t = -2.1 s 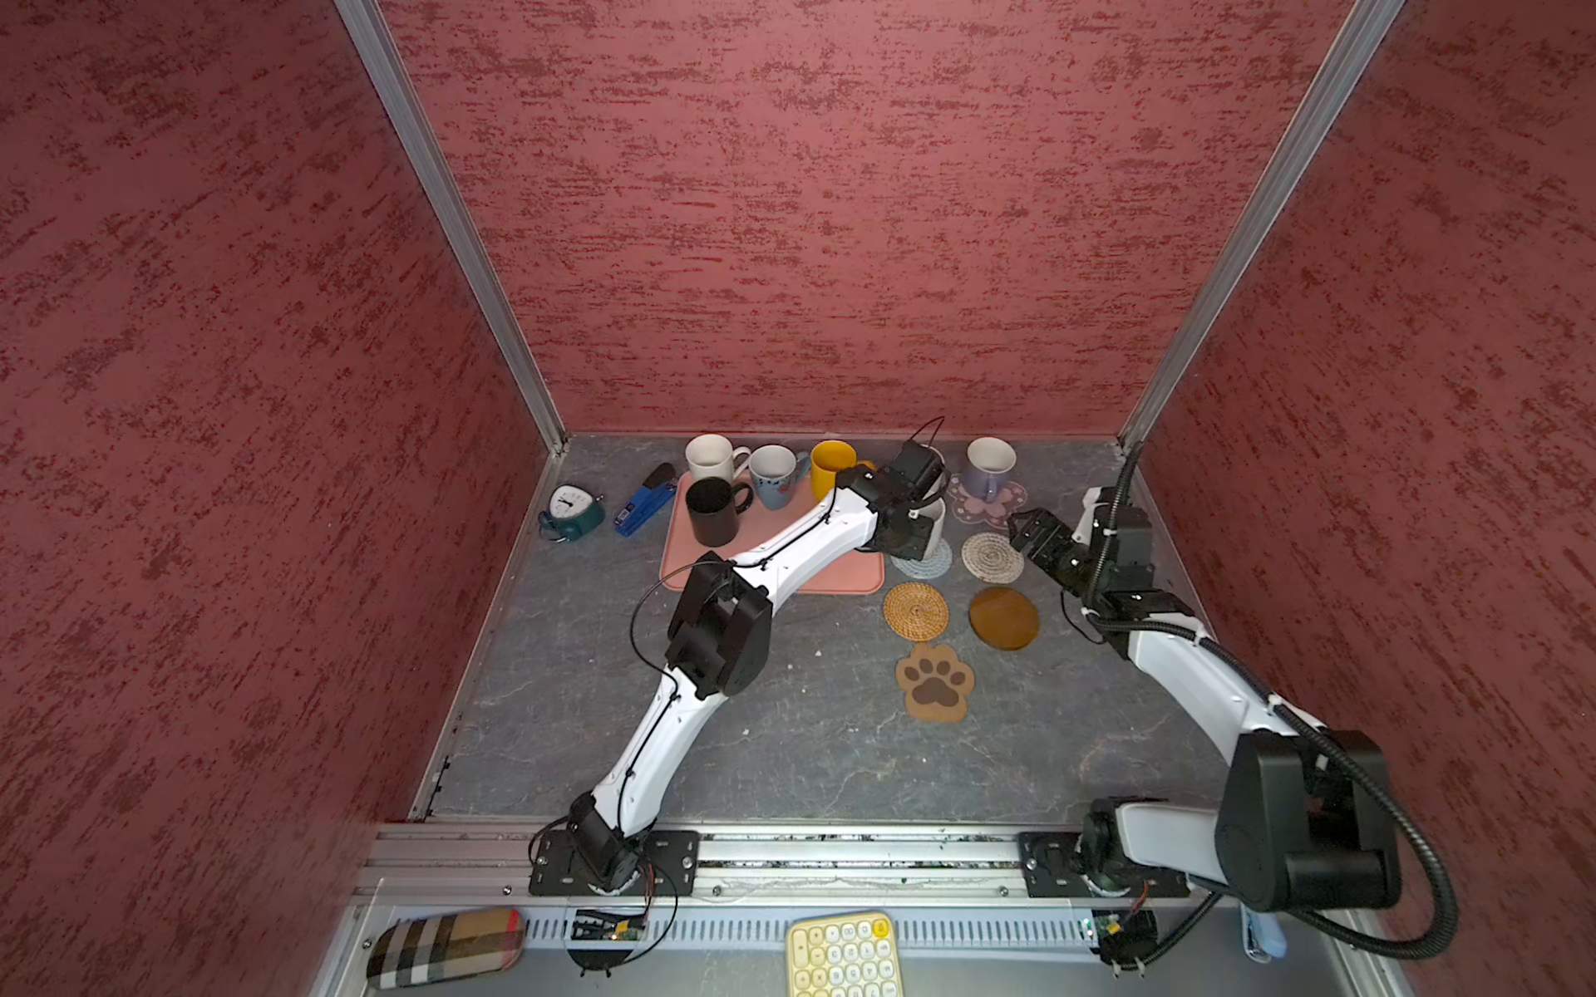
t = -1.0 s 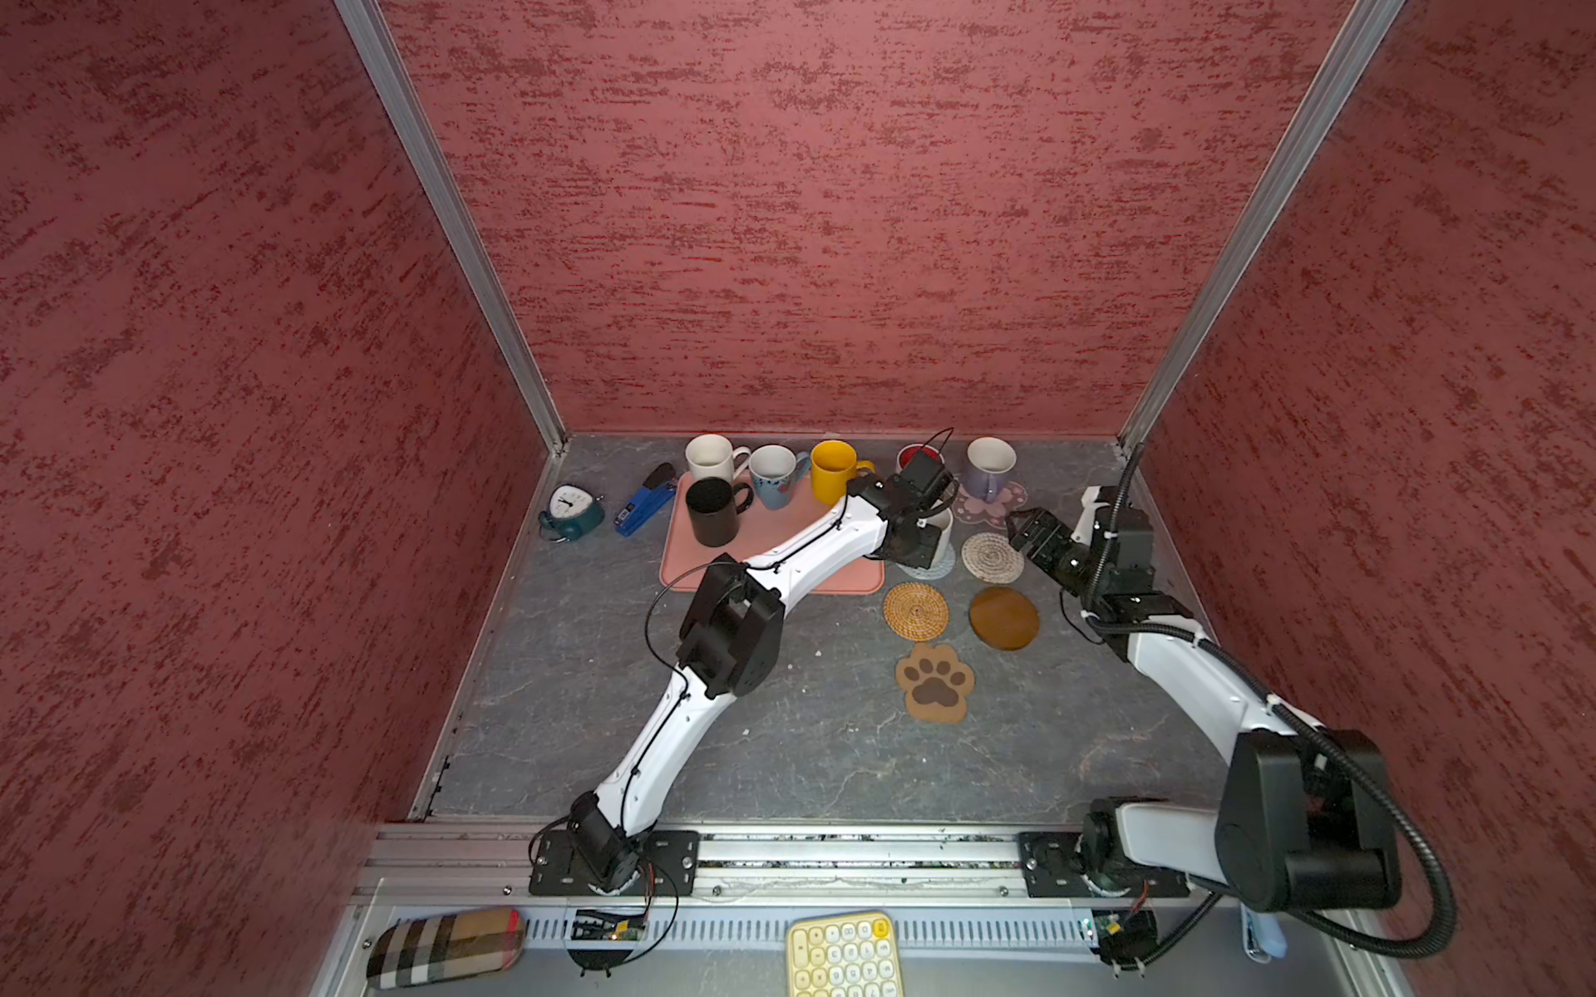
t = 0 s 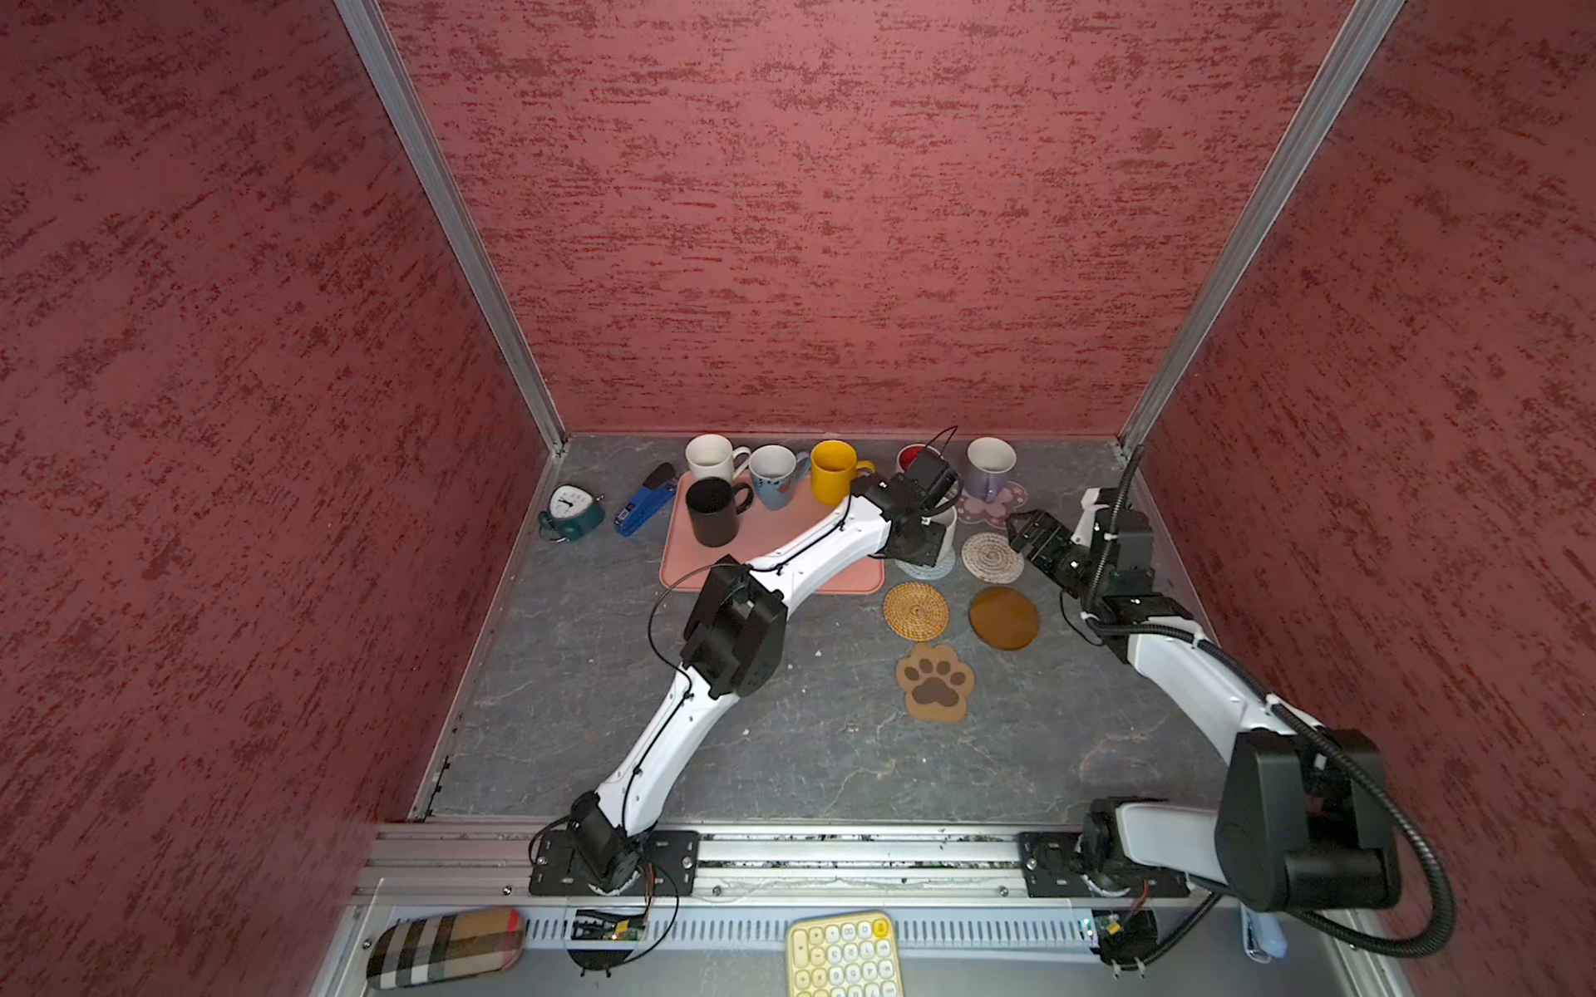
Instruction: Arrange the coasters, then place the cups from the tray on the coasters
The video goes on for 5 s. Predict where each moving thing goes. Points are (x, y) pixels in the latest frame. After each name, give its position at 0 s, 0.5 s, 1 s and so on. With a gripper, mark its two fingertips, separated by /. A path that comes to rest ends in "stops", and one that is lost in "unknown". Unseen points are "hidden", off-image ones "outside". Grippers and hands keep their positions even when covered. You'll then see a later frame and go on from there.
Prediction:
robot's left gripper: (915, 547)/(923, 550) (906, 541)/(942, 552) (890, 516)/(947, 532) (833, 525)/(894, 536) (741, 570)/(803, 570) (695, 577)/(758, 570) (674, 575)/(739, 568) stops
robot's right gripper: (1009, 517)/(1048, 549) (1009, 517)/(1048, 549) (1010, 513)/(1050, 539) (973, 476)/(1018, 490) (897, 451)/(937, 456) (838, 445)/(876, 445) (828, 447)/(865, 444) (825, 463)/(859, 457) (828, 470)/(862, 463) stops

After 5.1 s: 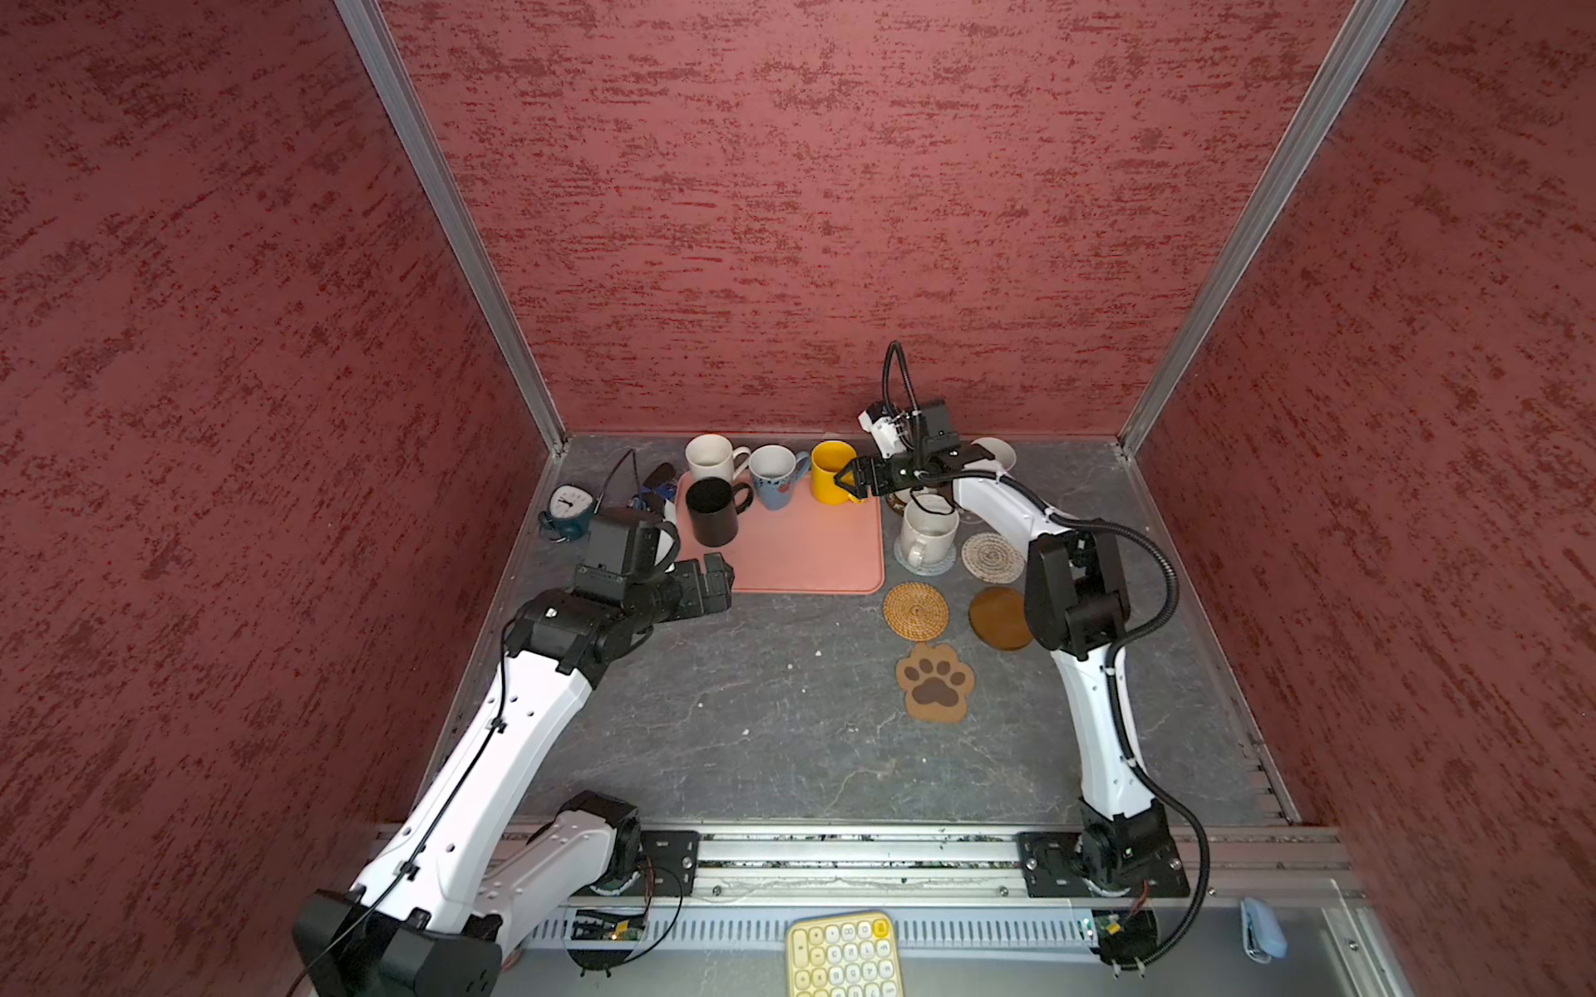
yellow mug: (835, 474) (835, 474) (833, 474) (831, 474) (830, 472) (836, 463) (869, 470) (908, 481) (970, 500) (1002, 523) (1014, 538)
robot's left gripper: (667, 583)/(731, 574) (666, 583)/(730, 574) (666, 589)/(729, 579) (663, 591)/(727, 581) (661, 593)/(725, 582) (659, 592)/(723, 582) (667, 597)/(732, 589) (707, 588)/(774, 589) (756, 574)/(822, 580) (762, 568)/(828, 574) (749, 559)/(813, 561)
robot's right gripper: (838, 478)/(870, 470) (832, 481)/(861, 473) (828, 491)/(852, 485) (836, 490)/(852, 487) (842, 490)/(849, 489) (845, 488)/(852, 486) (859, 451)/(867, 449) (916, 509)/(925, 507) (976, 530)/(986, 529) (1024, 574)/(1034, 575) (1015, 571)/(1025, 572)

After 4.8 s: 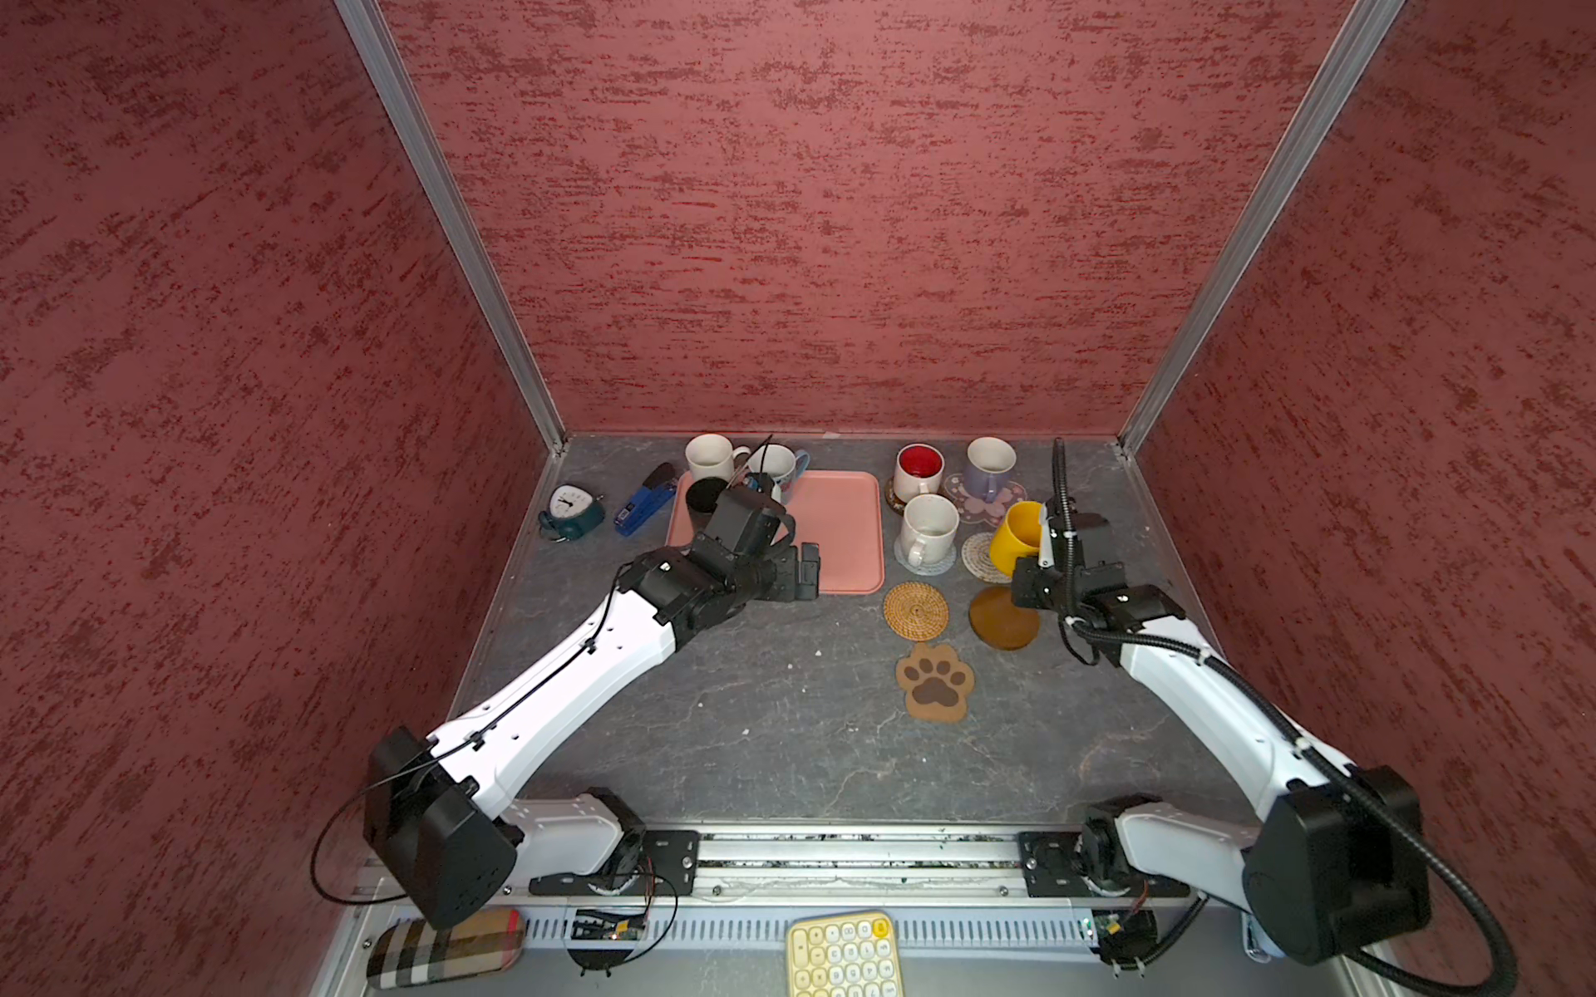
robot's left gripper: (752, 560)/(817, 563) (753, 558)/(814, 559) (756, 539)/(816, 538) (758, 533)/(817, 531) (753, 540)/(813, 538) (732, 542)/(794, 539) (704, 496)/(744, 493) (737, 464)/(759, 461) (742, 460)/(743, 460) (741, 474)/(741, 474) (743, 480)/(743, 480)
robot's right gripper: (1021, 570)/(1031, 571) (1011, 575)/(1020, 576) (1003, 560)/(1013, 560) (1000, 561)/(1009, 562) (991, 552)/(1017, 555) (996, 536)/(1031, 541) (1015, 522)/(1058, 530) (1005, 525)/(1045, 532) stops

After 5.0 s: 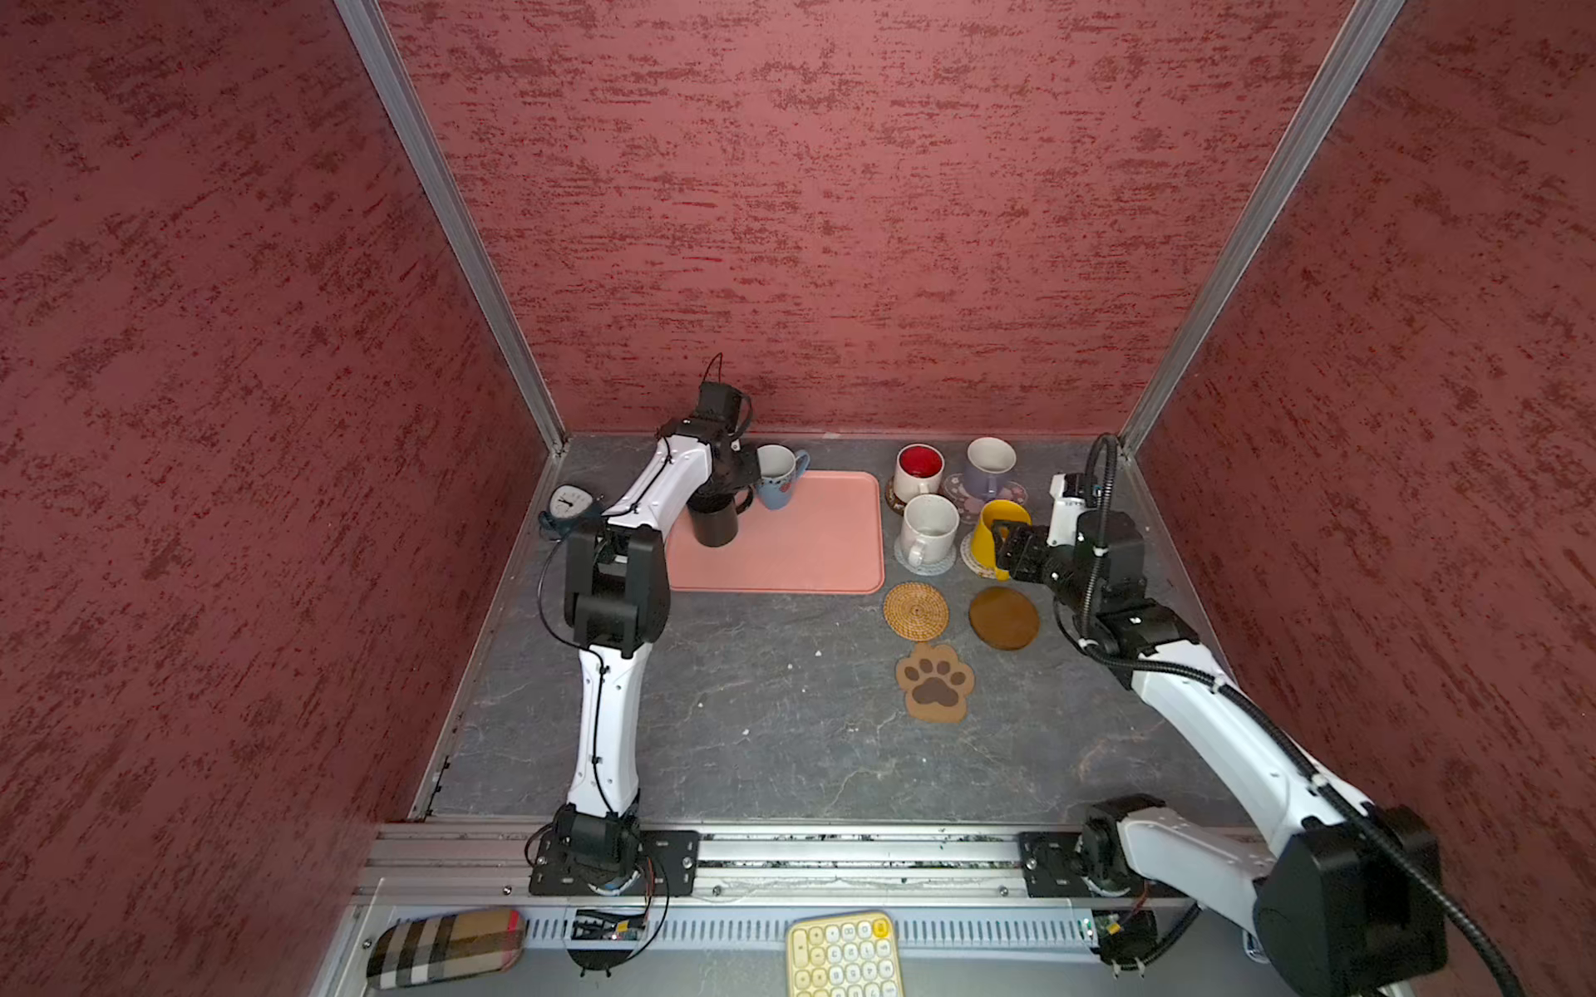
robot's left gripper: (743, 480)/(743, 480) (743, 503)/(744, 502) (741, 461)/(742, 461) (734, 473)/(734, 473) (742, 476)/(742, 476) (741, 503)/(742, 503) (741, 512)/(742, 512) (735, 522)/(736, 522) (708, 549)/(736, 540) (705, 538)/(743, 523) (705, 545)/(733, 534)
robot's right gripper: (992, 524)/(1034, 531) (992, 525)/(1035, 531) (989, 528)/(1032, 533) (985, 529)/(1029, 535) (984, 530)/(1028, 536) (987, 525)/(1032, 531) (980, 527)/(1027, 532) (964, 530)/(1013, 533) (961, 519)/(1012, 524) (975, 521)/(1028, 531) (976, 528)/(1029, 538)

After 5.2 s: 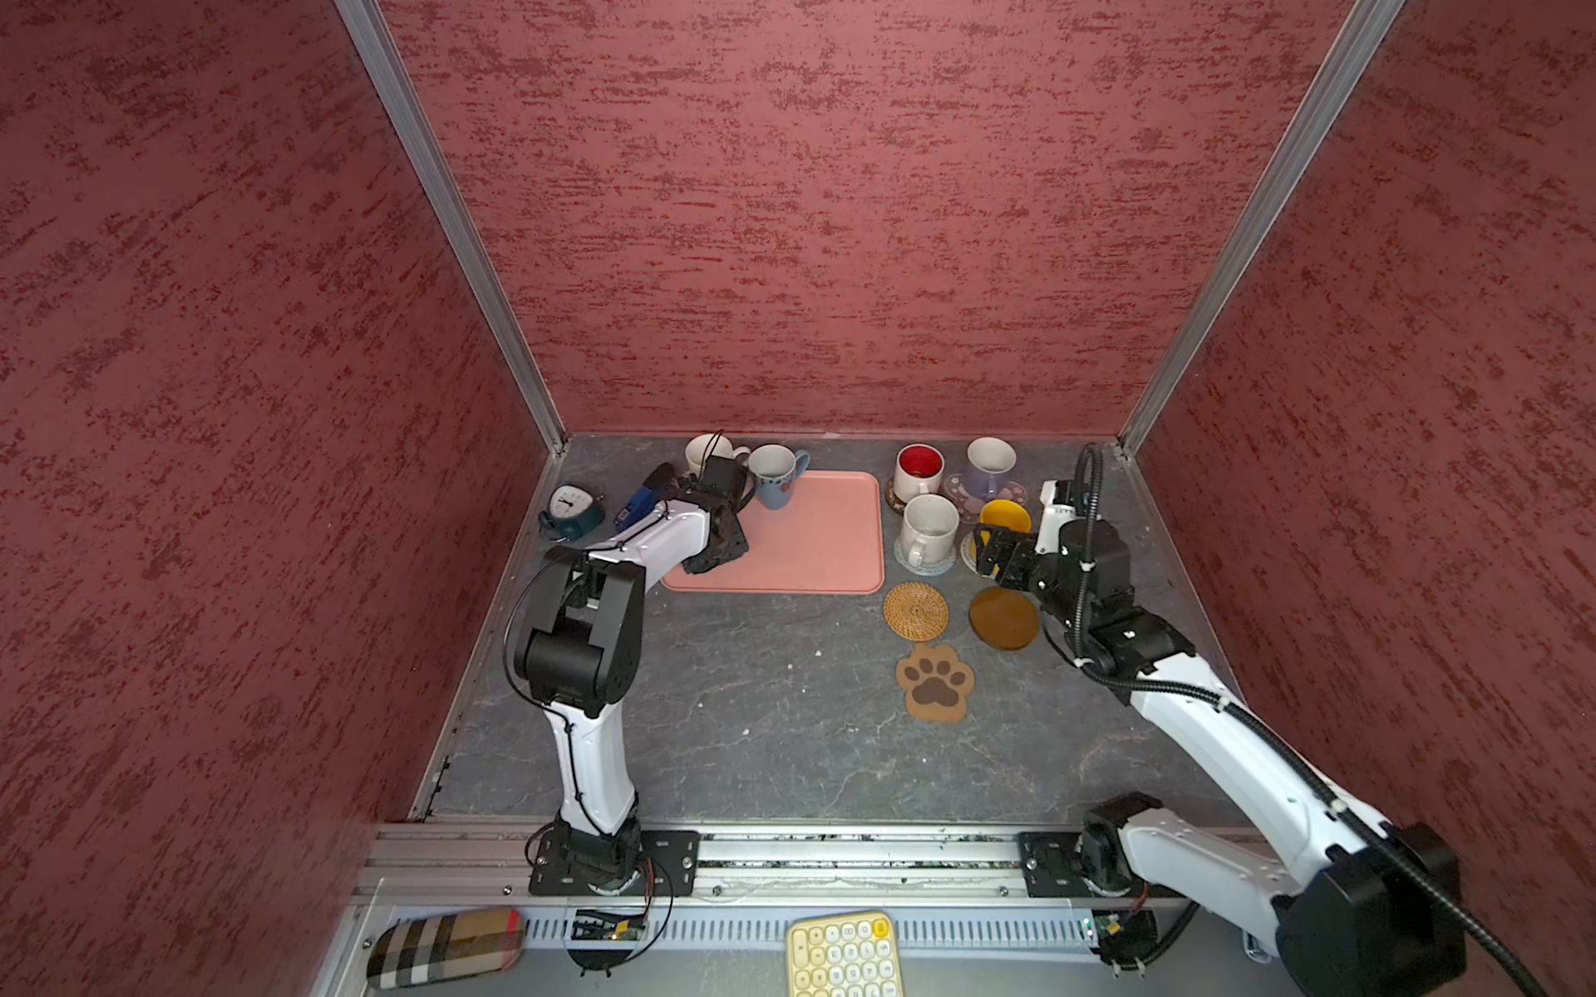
black mug: (726, 506) (719, 508) (711, 510) (709, 511) (727, 511) (794, 524) (849, 552) (881, 572) (901, 575) (909, 579) (913, 582)
robot's left gripper: (701, 557)/(722, 549) (689, 560)/(708, 553) (692, 553)/(710, 546) (699, 550)/(707, 547) (723, 541)/(731, 538) (783, 546)/(793, 546) (843, 581)/(853, 584) (865, 610)/(874, 614) (885, 601)/(894, 604) (893, 602)/(902, 606) (897, 609)/(905, 613)
robot's right gripper: (976, 528)/(1029, 538) (974, 529)/(1027, 539) (974, 529)/(1027, 539) (972, 531)/(1026, 541) (968, 531)/(1024, 540) (970, 532)/(1026, 543) (987, 528)/(1039, 548) (1001, 539)/(1049, 566) (990, 548)/(1035, 575) stops

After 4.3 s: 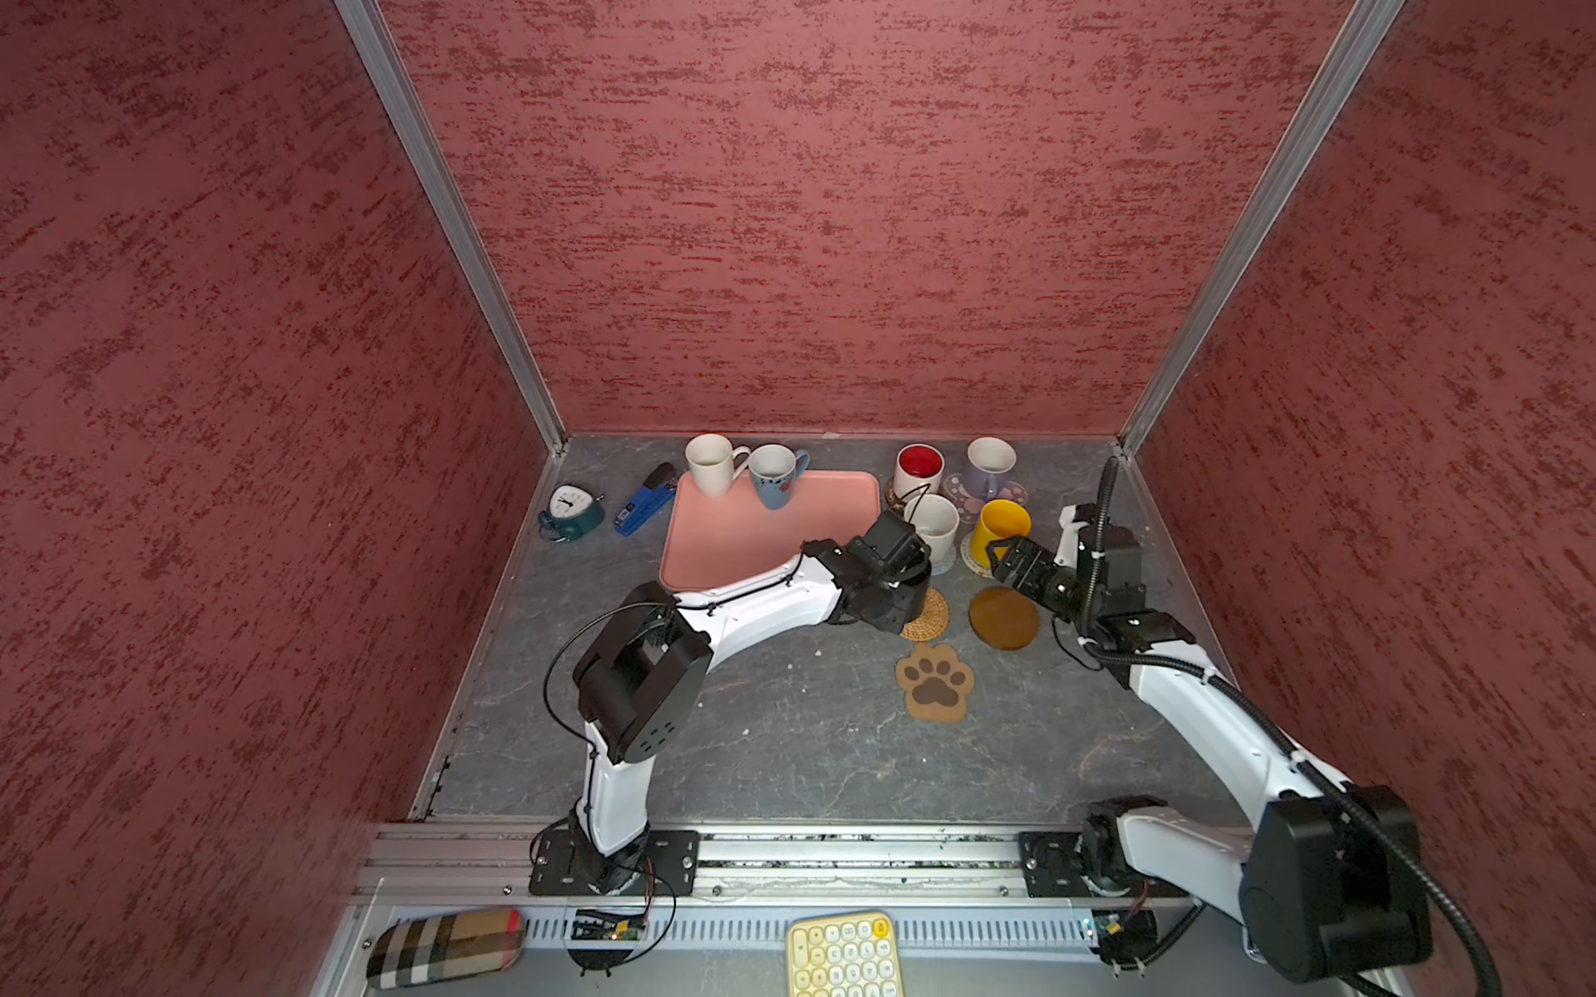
robot's left gripper: (888, 605)/(897, 609) (895, 610)/(903, 614) (898, 608)/(907, 612) (903, 606)/(911, 609) (904, 605)/(916, 609) (900, 593)/(940, 609) (861, 535)/(921, 552) (801, 487)/(855, 487) (808, 437)/(856, 441) (804, 430)/(849, 440) (810, 443)/(853, 457)
robot's right gripper: (989, 546)/(1033, 573) (988, 547)/(1033, 573) (988, 547)/(1033, 573) (990, 547)/(1035, 572) (990, 547)/(1035, 572) (992, 544)/(1037, 569) (989, 535)/(1034, 554) (959, 499)/(1005, 515) (944, 480)/(989, 495) (933, 490)/(977, 504) (938, 510)/(985, 520)

